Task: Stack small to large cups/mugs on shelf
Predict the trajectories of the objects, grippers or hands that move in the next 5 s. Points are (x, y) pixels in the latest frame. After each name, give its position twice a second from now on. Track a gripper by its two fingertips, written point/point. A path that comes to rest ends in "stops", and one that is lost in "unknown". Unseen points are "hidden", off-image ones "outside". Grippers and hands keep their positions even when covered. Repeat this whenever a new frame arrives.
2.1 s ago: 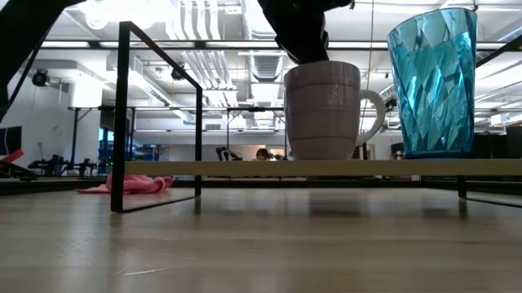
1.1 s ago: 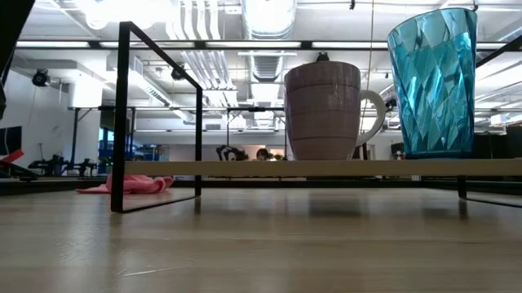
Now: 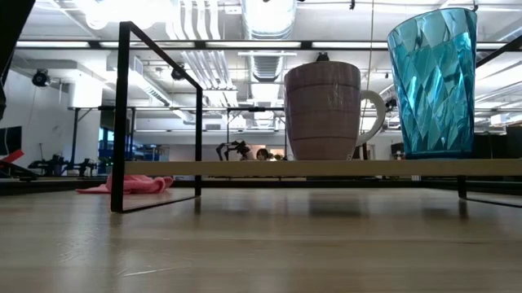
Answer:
yellow mug: hidden hidden hidden hidden hidden hidden hidden hidden (247, 51) (238, 80) (235, 95)
robot's left gripper: outside outside outside outside outside outside outside outside (206, 8)/(206, 5) outside outside
robot's right gripper: outside outside outside outside (519, 2)/(519, 2) outside outside (288, 29)/(288, 29) (262, 57)/(262, 57) (254, 79)/(254, 79) (245, 92)/(245, 92)

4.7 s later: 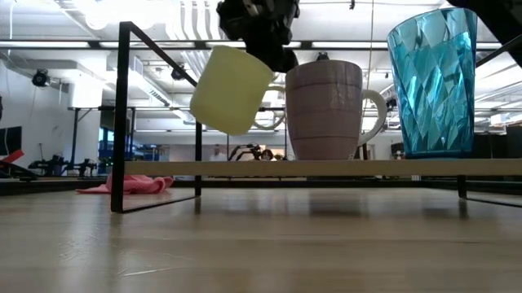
yellow mug: (234, 91) (236, 97) (239, 104) (238, 107) (237, 110) (237, 113) (234, 114) (231, 113) (228, 113) (227, 111) (221, 109)
mauve mug with white handle: (329, 110) (334, 110) (338, 109) stops
robot's right gripper: (248, 87)/(248, 87) (252, 97)/(252, 97) (251, 98)/(251, 98) (245, 106)/(245, 106) (249, 111)/(249, 111) (248, 110)/(249, 110) (244, 108)/(244, 109) (247, 110)/(247, 110) (239, 107)/(240, 107) (238, 106)/(238, 106) (234, 104)/(234, 105)

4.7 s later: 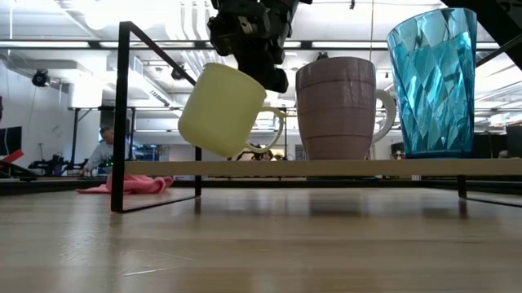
yellow mug: (226, 111) (218, 107) (223, 110) (236, 118) (241, 119) (241, 119) (237, 120) (234, 122) stops
robot's right gripper: (238, 106)/(238, 106) (230, 103)/(230, 103) (237, 106)/(238, 106) (245, 111)/(245, 111) (254, 119)/(254, 120) (251, 117)/(251, 117) (250, 117)/(250, 118) (248, 117)/(251, 120) (246, 115)/(249, 118) (238, 105)/(242, 109) (246, 79)/(250, 84)

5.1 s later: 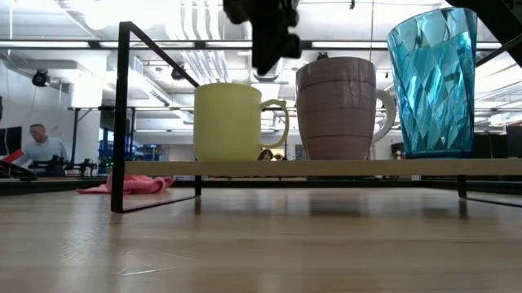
robot's left gripper: outside outside outside outside outside outside outside outside outside outside (109, 15)/(108, 10)
robot's right gripper: (253, 72)/(256, 78) (255, 35)/(259, 42) (224, 17)/(228, 26) outside outside outside outside outside outside/(412, 7) (412, 31)/(410, 39) (418, 44)/(415, 52)

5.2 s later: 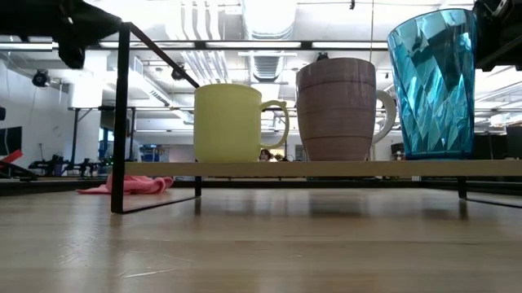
robot's left gripper: (116, 19)/(116, 13) (128, 43)/(127, 38) (132, 55)/(131, 50) (135, 76)/(135, 72) stops
robot's right gripper: (417, 44)/(414, 52) (417, 44)/(414, 52) (417, 47)/(414, 55) (417, 61)/(414, 69) (419, 73)/(416, 79) (419, 73)/(416, 77) (420, 73)/(417, 77) (418, 64)/(415, 70) stops

